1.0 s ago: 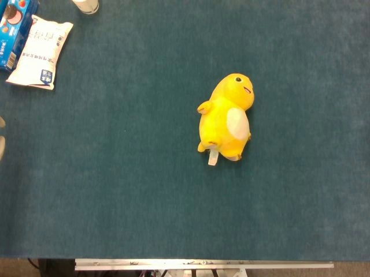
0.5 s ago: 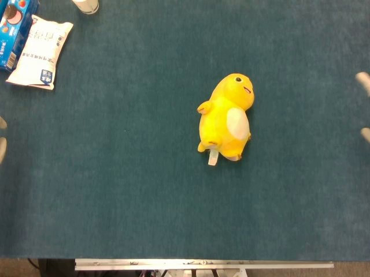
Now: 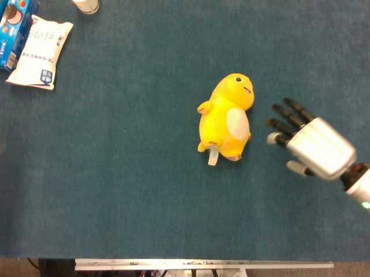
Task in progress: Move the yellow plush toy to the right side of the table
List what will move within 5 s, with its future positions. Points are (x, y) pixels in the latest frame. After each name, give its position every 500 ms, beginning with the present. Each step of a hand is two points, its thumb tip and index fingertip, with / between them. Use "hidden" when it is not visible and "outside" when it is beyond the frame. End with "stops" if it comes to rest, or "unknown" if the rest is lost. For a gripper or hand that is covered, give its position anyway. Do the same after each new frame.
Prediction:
yellow plush toy: (227, 117) (227, 117) (227, 117) (227, 117) (223, 106) (218, 108) (218, 110) (220, 110) (224, 109) (219, 106) (221, 107)
right robot hand: (288, 164)/(269, 141) (262, 162)/(244, 156) (240, 171)/(223, 170) (242, 170)/(227, 170) (230, 152)/(215, 150) (216, 152)/(202, 151) (204, 152)/(190, 151) (204, 153)/(191, 152) (205, 149)/(191, 146) (205, 148)/(177, 140) (204, 148)/(192, 146)

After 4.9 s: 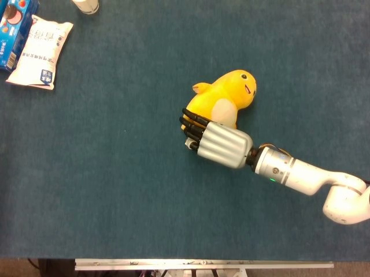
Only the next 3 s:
yellow plush toy: (219, 106) (230, 110) (222, 105) (234, 98) (275, 87) (274, 132) (307, 133)
right robot hand: (204, 148)/(190, 146) (206, 148)/(197, 147) (206, 147)/(174, 137) (241, 129)/(212, 106) (313, 113)/(291, 76) (309, 117)/(287, 80) (357, 117)/(343, 74)

